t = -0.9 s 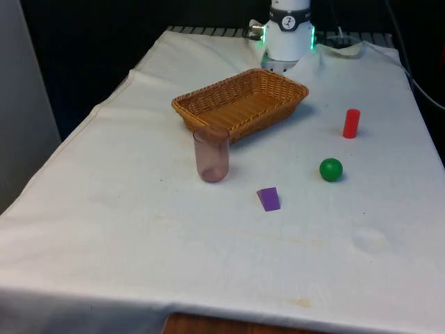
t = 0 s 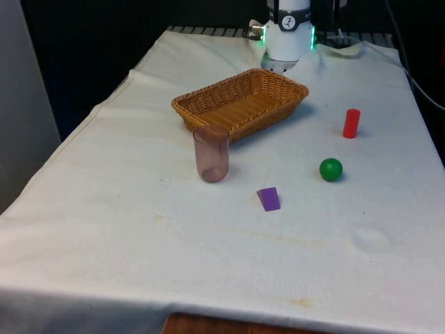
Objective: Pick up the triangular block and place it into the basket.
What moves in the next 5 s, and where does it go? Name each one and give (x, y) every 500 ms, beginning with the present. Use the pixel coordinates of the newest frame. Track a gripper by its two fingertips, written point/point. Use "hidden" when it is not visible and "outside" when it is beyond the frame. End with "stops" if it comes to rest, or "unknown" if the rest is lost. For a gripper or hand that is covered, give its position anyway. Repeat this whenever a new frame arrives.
purple triangular block: (268, 199) (268, 199) (268, 199) (268, 199) (268, 199) (268, 199) (268, 199) (268, 199) (269, 199) (271, 179) (267, 148)
black robot gripper: (275, 22)/(336, 21) (293, 55)/(351, 54) (303, 84)/(361, 85) (305, 113)/(362, 115) (288, 140)/(343, 143) (267, 162)/(320, 166) (255, 177)/(305, 180) (246, 191)/(292, 193) (259, 198)/(279, 198) (261, 177)/(282, 177) (257, 147)/(277, 147)

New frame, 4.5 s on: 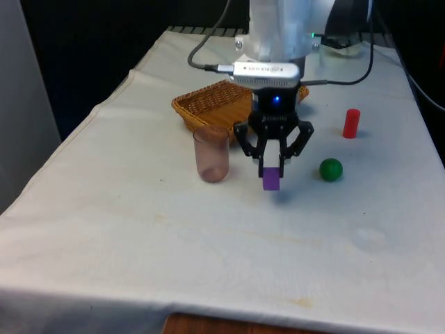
purple triangular block: (271, 179) (267, 148) (263, 118) (254, 99) (243, 90) (236, 96) (228, 101) (223, 105) (214, 101) (220, 109) (220, 109)
black robot gripper: (261, 177)/(282, 177) (257, 147)/(277, 147) (253, 117)/(273, 117) (244, 98)/(264, 98) (234, 90)/(252, 90) (227, 95)/(244, 95) (221, 100)/(237, 101) (215, 103)/(237, 105) (207, 99)/(246, 102) (213, 101)/(252, 102) (215, 93)/(255, 91)

